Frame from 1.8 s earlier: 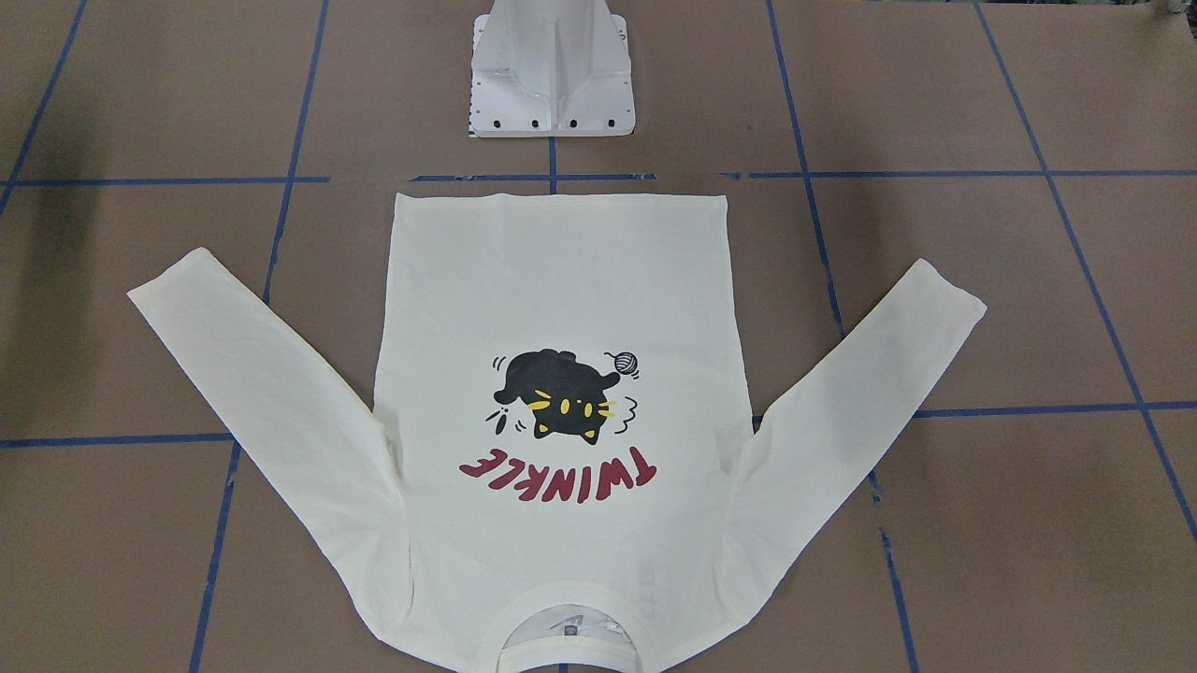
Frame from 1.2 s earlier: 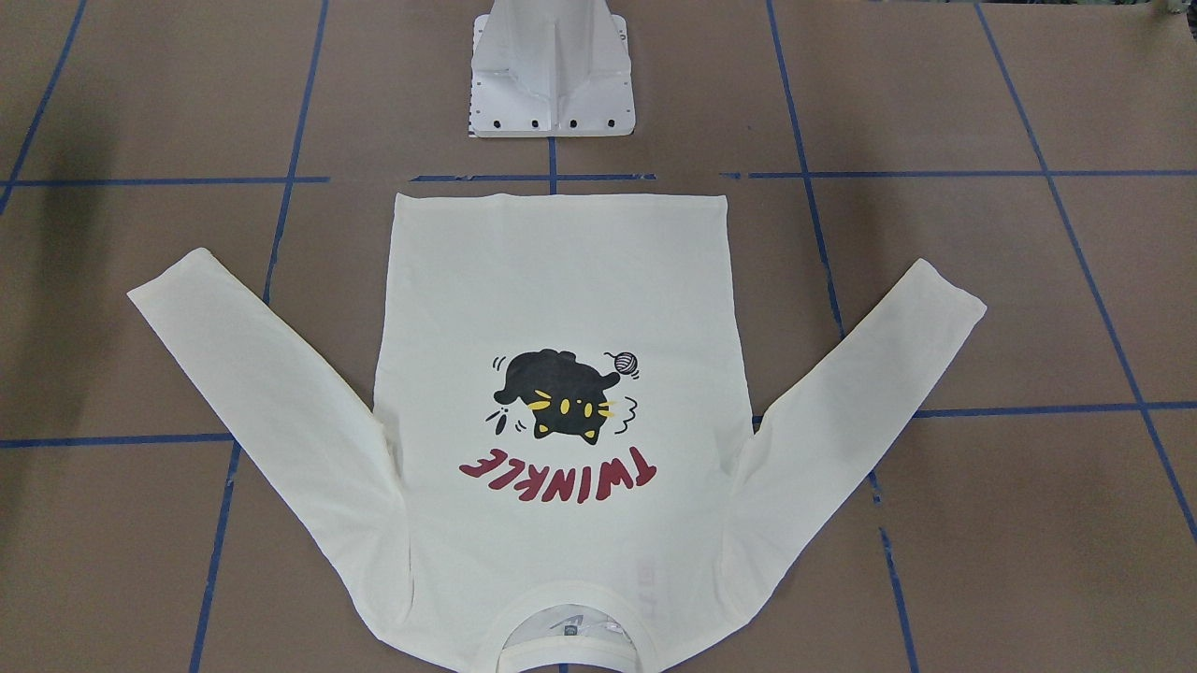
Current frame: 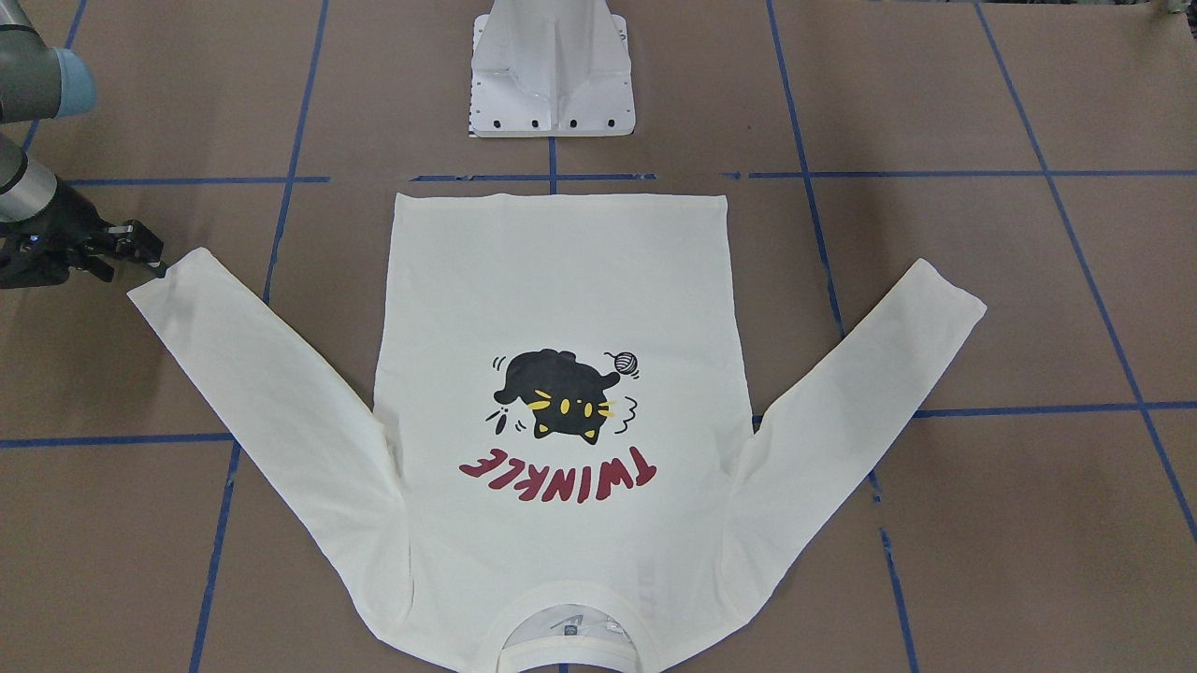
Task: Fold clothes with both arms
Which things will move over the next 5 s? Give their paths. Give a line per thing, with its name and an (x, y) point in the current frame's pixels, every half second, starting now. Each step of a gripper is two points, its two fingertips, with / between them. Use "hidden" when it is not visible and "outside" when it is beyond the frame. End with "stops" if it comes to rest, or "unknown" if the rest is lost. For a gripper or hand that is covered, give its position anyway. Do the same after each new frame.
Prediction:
white long-sleeved shirt: (559, 437) (559, 437) (559, 437) (559, 437) (559, 437) (579, 440) (597, 441) (603, 438) stops
robot's left gripper: outside outside outside outside outside outside outside outside outside (1120, 294)/(1060, 287) (1053, 294)/(996, 291)
robot's right gripper: (166, 273)/(114, 277) (166, 282)/(123, 283) (161, 294)/(119, 292) (154, 296)/(128, 294) (154, 290)/(154, 290) (279, 310)/(278, 310) (539, 301)/(539, 301) (749, 331)/(749, 331) (810, 320)/(762, 323) (720, 321)/(650, 322) (496, 327)/(436, 325)

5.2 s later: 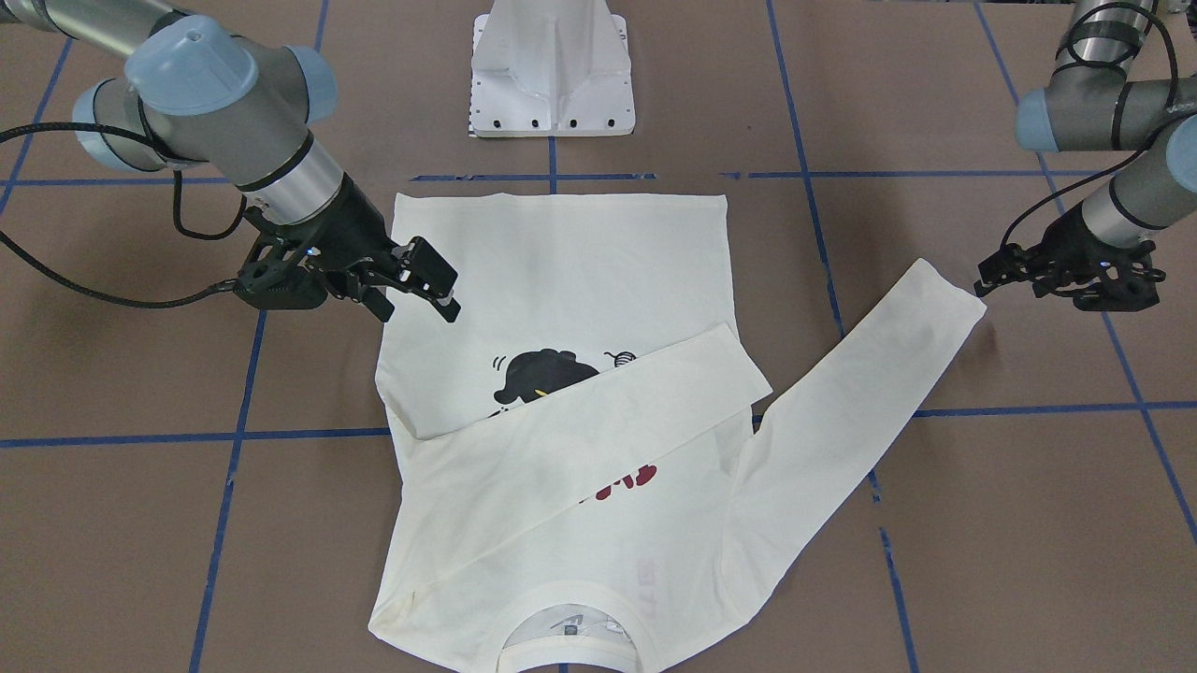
white long-sleeved shirt: (612, 436) (612, 436) (612, 436) (612, 436) (611, 436) (608, 436) (595, 436) (578, 436) (563, 436) stops
robot's left gripper: (1032, 294)/(977, 293) (1006, 303)/(957, 304) (1004, 308)/(965, 310) (995, 311)/(963, 312) (980, 311)/(963, 311) (948, 296)/(947, 296) (816, 289)/(815, 288) (558, 324)/(557, 324) (394, 333)/(392, 333) (455, 342)/(398, 339) (636, 320)/(580, 312)
robot's right gripper: (454, 318)/(394, 318) (438, 314)/(378, 315) (437, 315)/(377, 316) (435, 315)/(375, 316) (435, 315)/(375, 315) (429, 311)/(370, 311) (356, 282)/(299, 284) (245, 263)/(188, 270) (224, 264)/(166, 272) (244, 260)/(188, 266) (380, 229)/(327, 230)

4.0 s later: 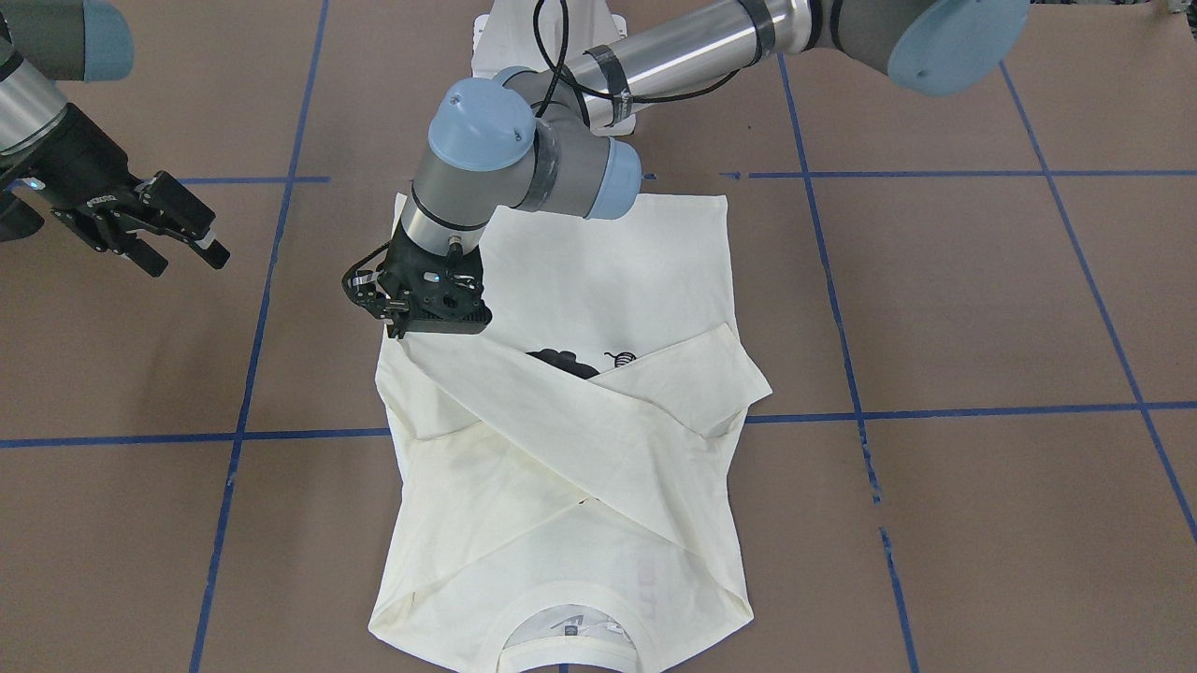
robot's left gripper: (396, 332)/(394, 332) (444, 342)/(390, 339) (628, 321)/(572, 313) (683, 320)/(637, 314) (687, 320)/(640, 314) (687, 320)/(640, 314) (689, 321)/(642, 315) (708, 298)/(664, 297) (725, 222)/(686, 229) (733, 194)/(695, 206) (731, 193)/(701, 204)
robot's right gripper: (224, 264)/(167, 272) (240, 261)/(183, 268) (372, 232)/(319, 233) (423, 208)/(380, 202) (420, 206)/(382, 195) (416, 203)/(386, 194) (403, 199)/(403, 199) stops

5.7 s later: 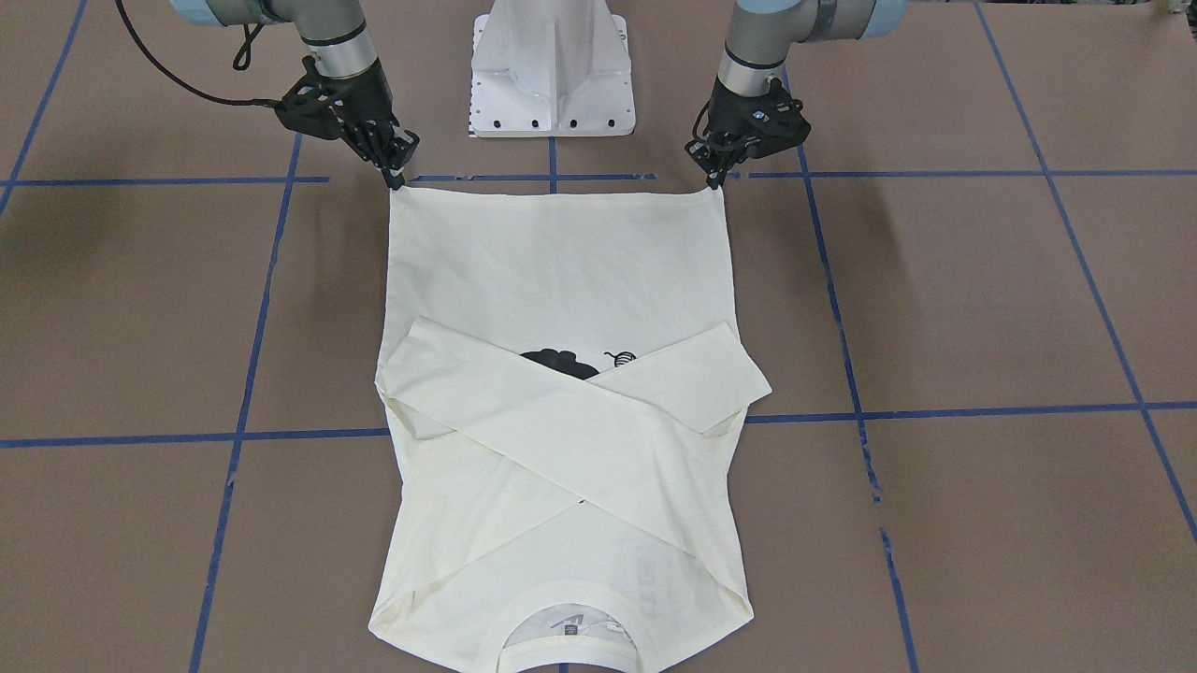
white long-sleeved shirt: (563, 434) (558, 409) (554, 384) (550, 386) (549, 409) (553, 416) (557, 422) (559, 426) (559, 426) (559, 426) (550, 414)
robot's left gripper: (713, 186)/(712, 187) (693, 100)/(692, 101) (682, 150)/(681, 151) (725, 277)/(724, 278) (726, 374)/(725, 374) (753, 427)/(752, 428) (764, 449)/(763, 450) (759, 426)/(733, 435) (766, 405)/(738, 413) stops
robot's right gripper: (398, 188)/(397, 187) (368, 109)/(368, 109) (365, 157)/(365, 157) (352, 298)/(352, 298) (335, 398)/(335, 398) (353, 457)/(352, 456) (363, 479)/(355, 476) (364, 409)/(331, 401) (385, 338)/(346, 322) (392, 329)/(359, 311) (385, 319)/(380, 316)

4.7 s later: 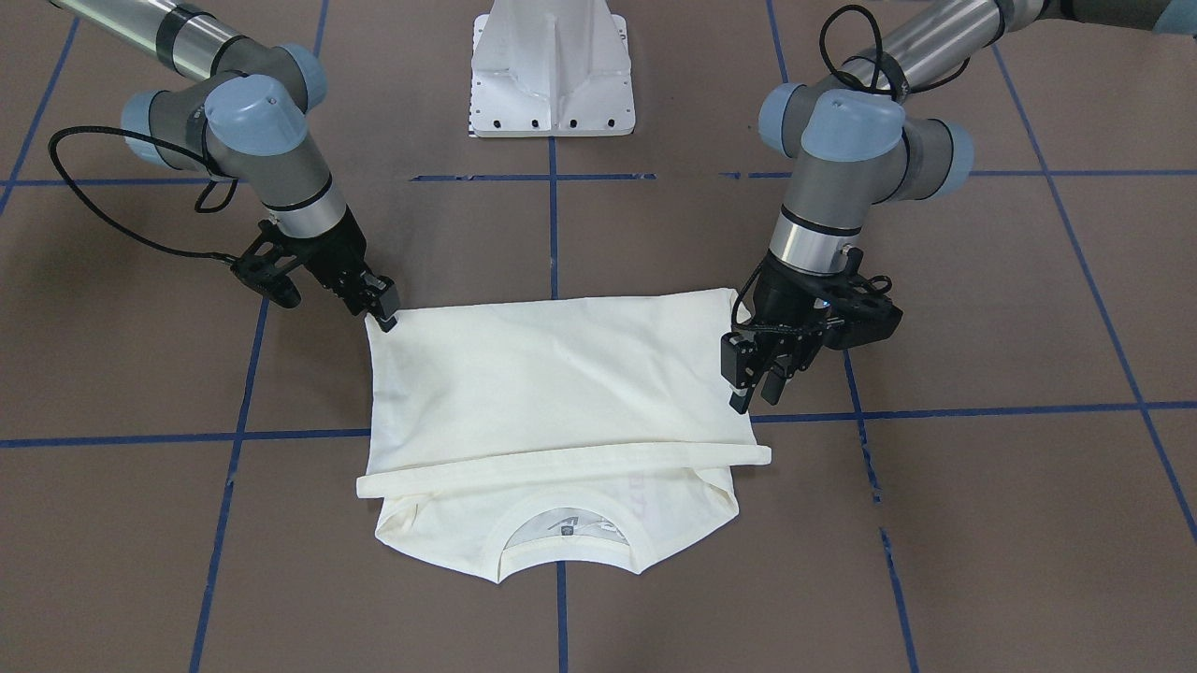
white long-sleeved shirt: (559, 426) (546, 408) (534, 390) (491, 316) (443, 228) (438, 219) (438, 219) (438, 219) (455, 231) (475, 266) (497, 320)
robot's left gripper: (766, 402)/(737, 411) (764, 397)/(734, 405) (752, 381)/(723, 387) (726, 347)/(696, 349) (716, 319)/(681, 323) (672, 246)/(645, 256) (639, 224)/(613, 237) (629, 234)/(615, 241) (629, 250)/(627, 251) (650, 327)/(647, 328) (631, 478)/(628, 480)
robot's right gripper: (390, 328)/(362, 313) (392, 313)/(390, 312) (398, 255)/(397, 255) (380, 86)/(378, 86) (397, 42)/(379, 41) (387, 125)/(342, 123) (365, 210)/(319, 205) (367, 219)/(320, 214) (367, 219)/(320, 215) (368, 219)/(321, 215) (380, 236)/(333, 231)

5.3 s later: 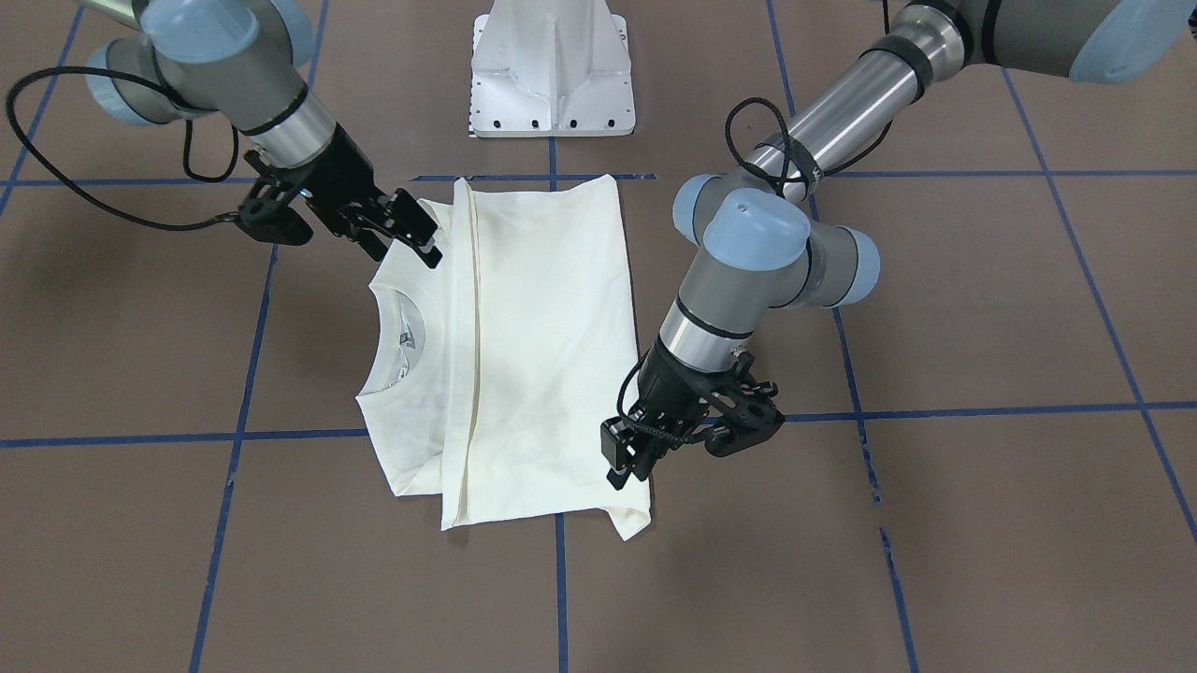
robot's left gripper: (633, 476)/(617, 482) (681, 378)/(652, 381) (689, 370)/(661, 372) (687, 368)/(659, 371) (689, 368)/(661, 371) (689, 367)/(661, 370) (689, 365)/(661, 367) (692, 364)/(664, 367) (691, 361)/(663, 363) (688, 353)/(659, 355) (690, 348)/(661, 350)
robot's right gripper: (435, 264)/(385, 258) (499, 275)/(440, 274) (501, 255)/(440, 258) (478, 252)/(417, 254) (443, 254)/(381, 256) (389, 237)/(324, 243) (445, 222)/(382, 231) (475, 222)/(415, 232) (460, 233)/(400, 242) (412, 238)/(350, 249) (458, 221)/(396, 219)

